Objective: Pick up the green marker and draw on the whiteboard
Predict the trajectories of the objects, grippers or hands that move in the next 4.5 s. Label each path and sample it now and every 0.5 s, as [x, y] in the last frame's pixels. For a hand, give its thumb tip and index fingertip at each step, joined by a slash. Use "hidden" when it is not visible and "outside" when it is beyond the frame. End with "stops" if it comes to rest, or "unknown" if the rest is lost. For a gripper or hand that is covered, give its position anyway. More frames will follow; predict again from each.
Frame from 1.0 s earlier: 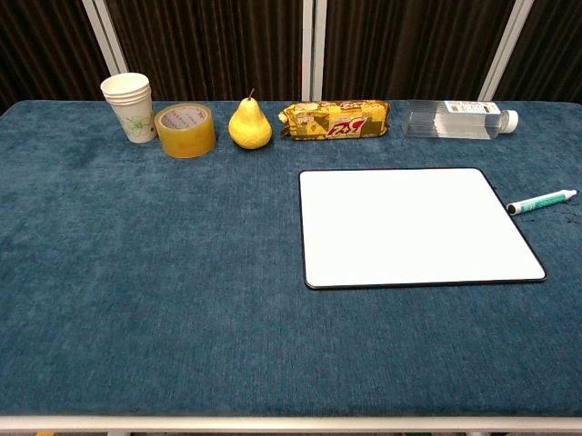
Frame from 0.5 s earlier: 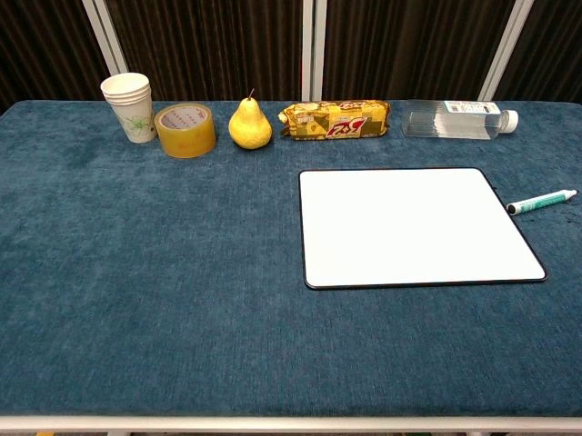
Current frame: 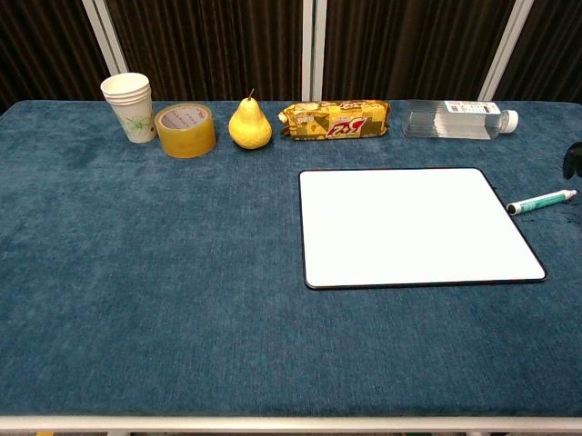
green and white marker: [541, 202] [541, 202] [532, 185] [397, 148] [344, 167] [375, 173] [431, 140] [471, 156] [461, 181] [460, 197]
right robot hand: [580, 207]/[567, 175] [529, 215]/[514, 195] [515, 196]/[505, 180] [387, 137]/[389, 115] [339, 148]/[348, 134] [371, 155]/[380, 141] [424, 131]/[427, 114] [455, 163]/[450, 146] [448, 194]/[437, 182] [483, 172]/[453, 143]

